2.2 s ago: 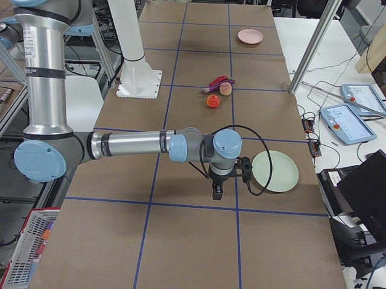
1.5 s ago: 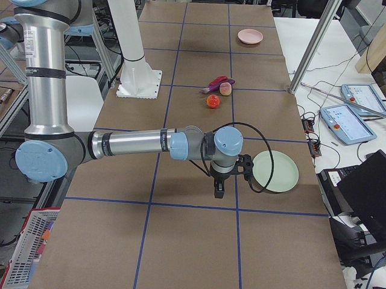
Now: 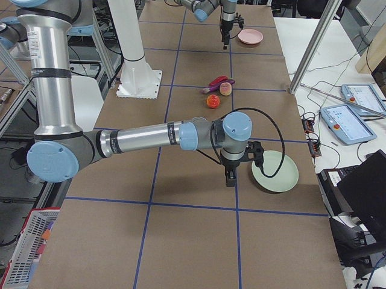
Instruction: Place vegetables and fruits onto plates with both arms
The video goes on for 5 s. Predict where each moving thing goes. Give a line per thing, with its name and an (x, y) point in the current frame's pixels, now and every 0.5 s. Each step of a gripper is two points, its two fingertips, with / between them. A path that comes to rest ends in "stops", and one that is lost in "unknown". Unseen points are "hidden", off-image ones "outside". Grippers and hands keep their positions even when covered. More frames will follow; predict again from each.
red chili pepper: (218, 80) (218, 80) (218, 80) (218, 80) (219, 78) (226, 72) (232, 66) (240, 57) (251, 44) (252, 38) (254, 32)
robot's left gripper: (223, 43)/(224, 49) (222, 62)/(225, 69) (222, 69)/(225, 76) (221, 74)/(223, 79) (220, 76)/(221, 81) (219, 79)/(220, 81) (230, 71)/(231, 73) (243, 56)/(244, 59) (255, 41)/(256, 44) (260, 30)/(260, 33) (260, 26)/(260, 29)
robot's right gripper: (227, 162)/(229, 183) (231, 157)/(231, 177) (231, 157)/(231, 177) (232, 157)/(232, 177) (233, 156)/(233, 176) (235, 153)/(234, 174) (242, 141)/(241, 160) (241, 119)/(240, 135) (238, 99)/(236, 114) (235, 91)/(232, 103) (231, 88)/(228, 99)

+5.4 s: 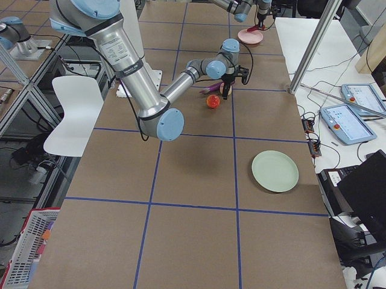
red pomegranate: (213, 101) (213, 101) (213, 101) (213, 101) (213, 101) (212, 101) (217, 101) (229, 101) (240, 103) (250, 116) (259, 132)
robot's left gripper: (259, 27)/(258, 30) (259, 23)/(259, 32) (260, 22)/(259, 32) (260, 23)/(259, 32) (259, 23)/(259, 32) (261, 23)/(260, 33) (259, 29)/(260, 37) (245, 45)/(248, 52) (225, 61)/(229, 68) (207, 75)/(211, 82) (204, 82)/(208, 90)
robot's right gripper: (228, 88)/(225, 99) (224, 88)/(221, 98) (222, 91)/(219, 100) (218, 93)/(216, 103) (217, 95)/(214, 104) (216, 96)/(214, 104) (217, 94)/(214, 101) (229, 91)/(226, 97) (243, 97)/(241, 105) (253, 112)/(253, 120) (268, 134)/(269, 143)

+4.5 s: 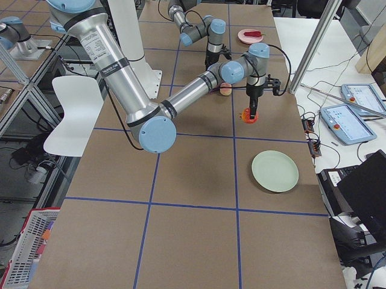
purple eggplant: hidden hidden (218, 86) (221, 85) (224, 83) (228, 81) (235, 71) (249, 51) (263, 32) stops
red pomegranate: (249, 116) (258, 131) (267, 147) (269, 154) (269, 158) (268, 162) stops
robot's left gripper: (207, 74)/(211, 81) (204, 82)/(207, 90) (205, 84)/(208, 92) (206, 85)/(209, 92) (207, 88)/(209, 91) (214, 84)/(215, 87) (225, 72)/(226, 74) (241, 52)/(242, 54) (252, 32)/(253, 35) (255, 24)/(255, 27) (253, 25)/(252, 29)
robot's right gripper: (253, 111)/(252, 119) (268, 133)/(269, 142) (272, 143)/(273, 152) (273, 148)/(275, 157) (275, 152)/(277, 162) (272, 150)/(274, 160) (270, 136)/(272, 149) (267, 112)/(266, 126) (256, 91)/(252, 102) (246, 81)/(241, 92) (239, 79)/(234, 89)

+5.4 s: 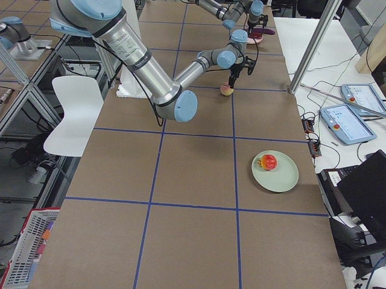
purple eggplant: (261, 31) (258, 36) stops
yellow-pink peach: (227, 89) (227, 89) (227, 89) (227, 89) (227, 89) (226, 89) (226, 89) (225, 89) (230, 88) (239, 88) (249, 87)
robot's left gripper: (249, 30)/(248, 33) (251, 24)/(248, 33) (255, 17)/(251, 28) (255, 15)/(252, 26) (255, 15)/(252, 26) (255, 14)/(252, 25) (256, 14)/(252, 25) (256, 14)/(252, 25) (256, 13)/(253, 24) (252, 14)/(249, 24) (241, 8)/(239, 15)
robot's right gripper: (236, 78)/(231, 88) (232, 78)/(227, 88) (227, 80)/(223, 90) (228, 80)/(224, 90) (229, 81)/(225, 90) (229, 81)/(226, 91) (228, 84)/(225, 93) (226, 83)/(223, 93) (227, 83)/(224, 91) (235, 75)/(232, 84) (247, 75)/(244, 85)

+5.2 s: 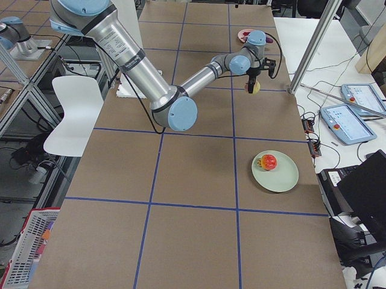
yellow-pink peach: (253, 87) (269, 111) (282, 133) (291, 153) (290, 162) (288, 171) (287, 181) (289, 174) stops
robot's left gripper: (239, 3)/(236, 10) outside/(233, 4) (232, 1)/(229, 6) (232, 2)/(229, 7) (232, 2)/(229, 7) (233, 2)/(230, 7) (232, 1)/(229, 5) outside/(226, 2) outside/(221, 0) outside outside
robot's right gripper: (252, 82)/(250, 92) (268, 103)/(270, 115) (281, 129)/(286, 141) (289, 150)/(295, 162) (285, 160)/(292, 172) (284, 157)/(291, 170) (276, 143)/(284, 158) (256, 137)/(261, 154) (230, 157)/(234, 177) (214, 173)/(216, 194) (207, 184)/(208, 206)

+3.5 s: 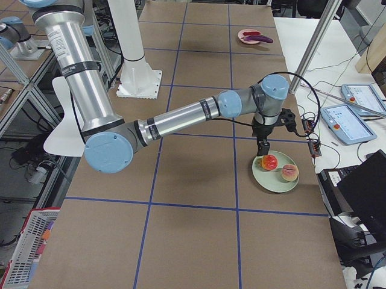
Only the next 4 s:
robot's left gripper: outside/(226, 2) outside/(221, 0) outside outside stops
robot's right gripper: (254, 138)/(259, 156) (229, 159)/(232, 179) (213, 174)/(214, 195) (207, 184)/(208, 206) stops

